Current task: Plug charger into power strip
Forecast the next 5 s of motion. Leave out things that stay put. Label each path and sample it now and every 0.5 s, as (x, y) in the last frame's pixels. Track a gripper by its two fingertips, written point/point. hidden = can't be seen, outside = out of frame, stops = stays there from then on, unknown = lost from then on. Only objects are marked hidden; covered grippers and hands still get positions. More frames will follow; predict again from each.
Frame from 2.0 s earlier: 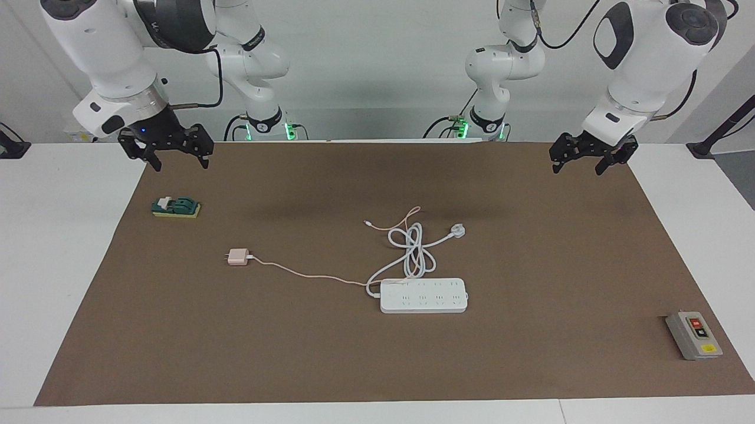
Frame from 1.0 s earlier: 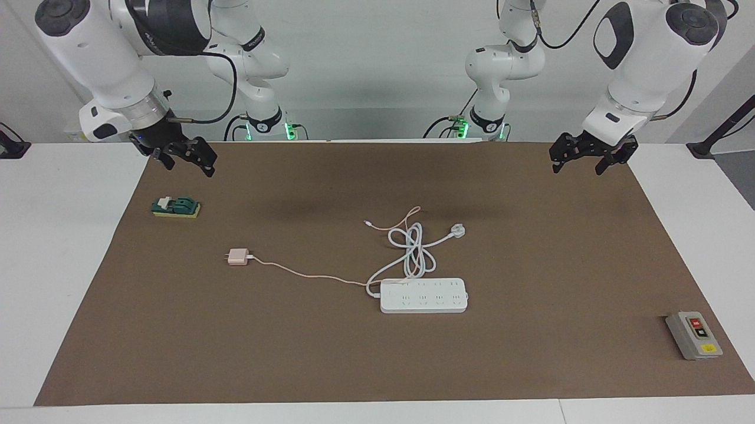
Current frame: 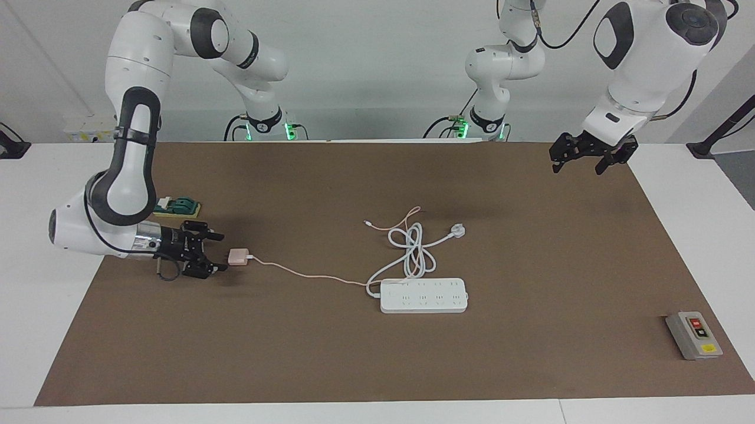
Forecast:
pink charger: (238, 257) (238, 257) (238, 257) (248, 256) (267, 254) (322, 249) (379, 242) (422, 234) (428, 233) stops
robot's left gripper: (558, 169)/(597, 171) (555, 169)/(594, 171) (530, 185)/(561, 192) (518, 209)/(534, 226) (490, 224)/(491, 238) (457, 226)/(456, 238) (457, 226)/(450, 239) (444, 226)/(438, 244) (436, 222)/(432, 244) (432, 221)/(428, 243) (428, 222)/(425, 239)
robot's right gripper: (222, 239)/(226, 267) (232, 243)/(235, 271) (235, 245)/(237, 271) (241, 253)/(241, 267) (260, 252)/(262, 267) (313, 243)/(314, 261) (387, 234)/(388, 252) (419, 228)/(420, 245) stops

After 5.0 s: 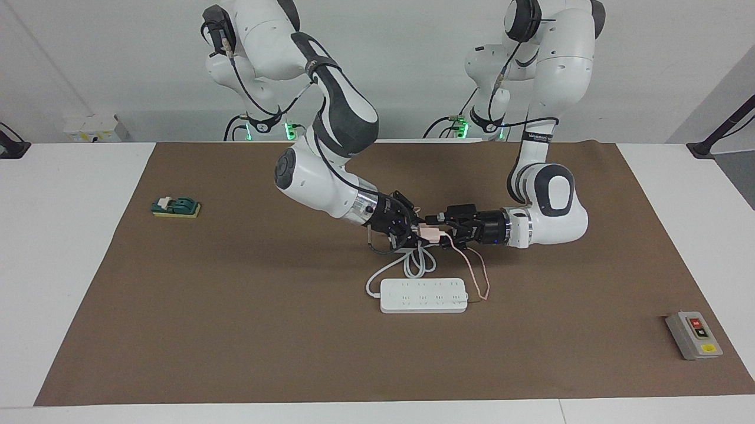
pink charger: (429, 234) (429, 236) (430, 236) (453, 246) (473, 256) (480, 271) (481, 279) (472, 284) (463, 285) stops
robot's left gripper: (428, 222)/(426, 239) (425, 226)/(424, 234) (425, 227)/(424, 234) (442, 232)/(442, 240) (471, 249)/(477, 257) (480, 267)/(488, 277) (479, 274)/(484, 285) (473, 284)/(476, 294) (468, 284)/(470, 294) (468, 280)/(470, 290) (465, 280)/(466, 290)
robot's right gripper: (423, 226)/(425, 243) (423, 226)/(425, 243) (419, 219)/(422, 250) (374, 230)/(373, 265) (291, 220)/(306, 244) (214, 228)/(254, 227) (175, 187)/(220, 180) (167, 169)/(210, 164) stops

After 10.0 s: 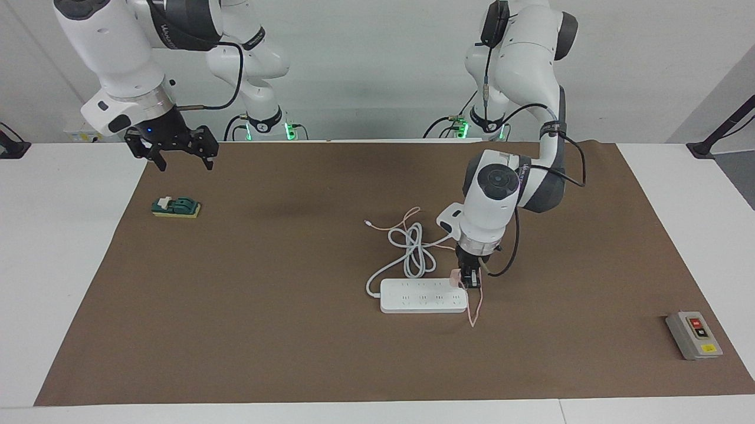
robot's left gripper: (461, 277)/(463, 287) (460, 280)/(462, 289) (460, 279)/(461, 289) (459, 276)/(461, 286) (458, 276)/(460, 285) (458, 277)/(459, 286) (458, 277)/(459, 287) (458, 278)/(459, 288) (458, 278)/(459, 288) (458, 278)/(459, 288) (451, 272)/(454, 303)

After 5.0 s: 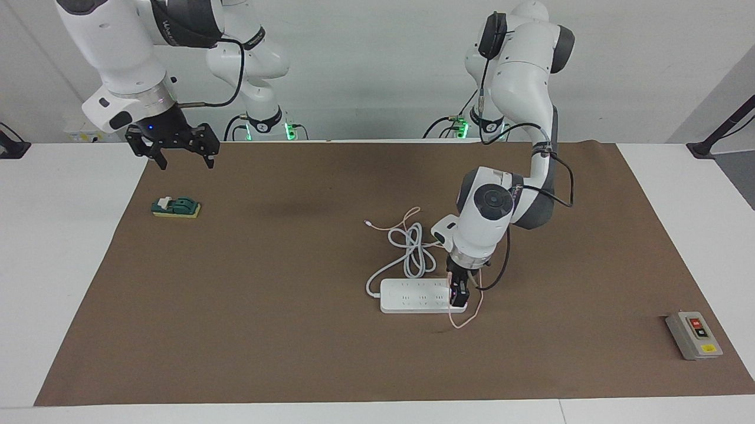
robot's left gripper: (451, 272)/(453, 302) (477, 265)/(486, 297) (531, 204)/(561, 235) (564, 152)/(606, 170) (587, 140)/(630, 144) (582, 138)/(621, 136) (567, 153)/(605, 151) (571, 150)/(610, 148) (570, 148)/(610, 147) (568, 150)/(607, 149) (554, 158)/(593, 158)

